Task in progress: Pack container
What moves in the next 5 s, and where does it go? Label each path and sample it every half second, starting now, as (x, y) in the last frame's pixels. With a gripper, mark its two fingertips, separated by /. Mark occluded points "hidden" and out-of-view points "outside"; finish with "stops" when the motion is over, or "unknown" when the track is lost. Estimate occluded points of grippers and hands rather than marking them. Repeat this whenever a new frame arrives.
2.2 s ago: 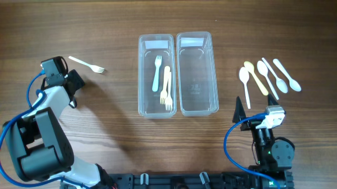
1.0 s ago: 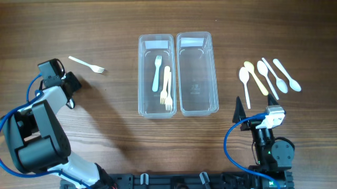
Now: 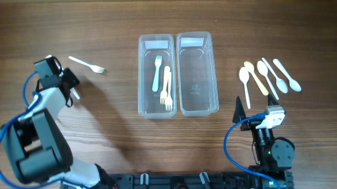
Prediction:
white plastic fork: (69, 80) (85, 59) (138, 60) (155, 72) (155, 82) (155, 87) stops
robot's left gripper: (65, 77)/(65, 77) (80, 51)/(80, 51) (149, 60)/(149, 60) (149, 62)/(163, 64) (148, 45)/(159, 47) (98, 38)/(107, 29) (96, 57)/(101, 49) (95, 60)/(99, 52) (93, 74)/(100, 63) (88, 96)/(96, 84) (94, 82)/(102, 70)

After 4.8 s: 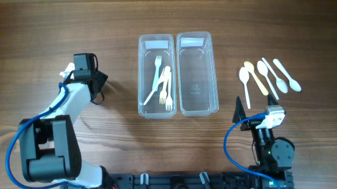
white plastic fork: hidden hidden (76, 83) (76, 83) (76, 83) (76, 83) (76, 82) (71, 69) (95, 54) (156, 66) (155, 67)
robot's left gripper: (91, 89)/(99, 77) (86, 67)/(97, 58) (69, 76)/(82, 68) (68, 82)/(80, 74) (72, 86)/(84, 80) (73, 84)/(83, 78) (77, 84)/(77, 84) (73, 79)/(73, 79) (97, 57)/(97, 57) (156, 70)/(156, 70) (155, 70)/(155, 70)

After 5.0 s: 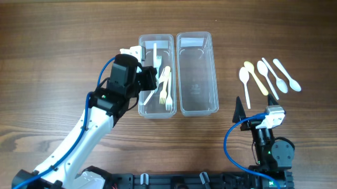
white plastic fork: (155, 67) (155, 70) (155, 73) stops
robot's left gripper: (155, 70)/(155, 70) (155, 73)/(155, 72) (147, 65)/(164, 62) (77, 65)/(99, 51) (64, 76)/(85, 59) stops
robot's right gripper: (239, 98)/(267, 95) (239, 98)/(267, 95) (239, 98)/(267, 95) (239, 98)/(267, 95) (239, 98)/(267, 95) (239, 98)/(267, 95) (238, 97)/(264, 94) (261, 83)/(295, 85) (243, 77)/(272, 78) (239, 82)/(258, 83) (236, 81)/(252, 81)

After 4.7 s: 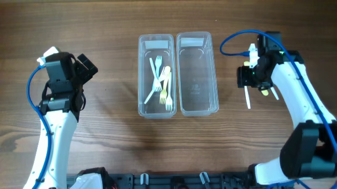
white plastic spoon: (245, 86) (245, 86) (245, 86) (245, 86) (245, 86) (245, 86) (247, 82) (247, 81) (234, 74) (215, 75) (211, 80)
robot's right gripper: (238, 81)/(255, 81) (235, 84)/(250, 84) (243, 84)/(259, 85) (241, 88)/(254, 89) (239, 86)/(252, 86) (241, 85)/(251, 85) (245, 82)/(246, 82) (243, 84)/(244, 84) (233, 71)/(233, 71) (208, 74)/(208, 74) (188, 77)/(204, 72)

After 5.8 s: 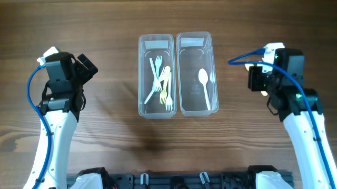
yellow plastic spoon: (256, 78) (256, 78) (256, 78) (256, 78) (253, 79) (249, 80) (244, 81) (240, 82) (240, 82) (241, 82) (232, 78)
robot's right gripper: (251, 70)/(269, 69) (244, 80)/(261, 79) (248, 76)/(266, 77) (246, 76)/(265, 74) (243, 81)/(257, 80) (247, 80)/(248, 80) (246, 77)/(246, 77) (245, 68)/(258, 69) (235, 83)/(246, 83) (240, 82)/(240, 82) (240, 84)/(241, 84)

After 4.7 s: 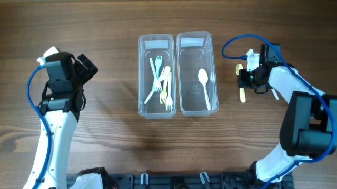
yellow plastic spoon: (241, 82) (226, 75) (210, 68) (194, 81) (195, 84) stops
robot's right gripper: (239, 82)/(240, 82) (241, 72)/(242, 72) (208, 66)/(209, 66) (188, 74)/(203, 69) (209, 61)/(235, 54) (249, 64)/(283, 63) (259, 72)/(289, 74) (254, 73)/(280, 74) (254, 77)/(277, 78) (250, 76)/(270, 77) (257, 77)/(261, 77)

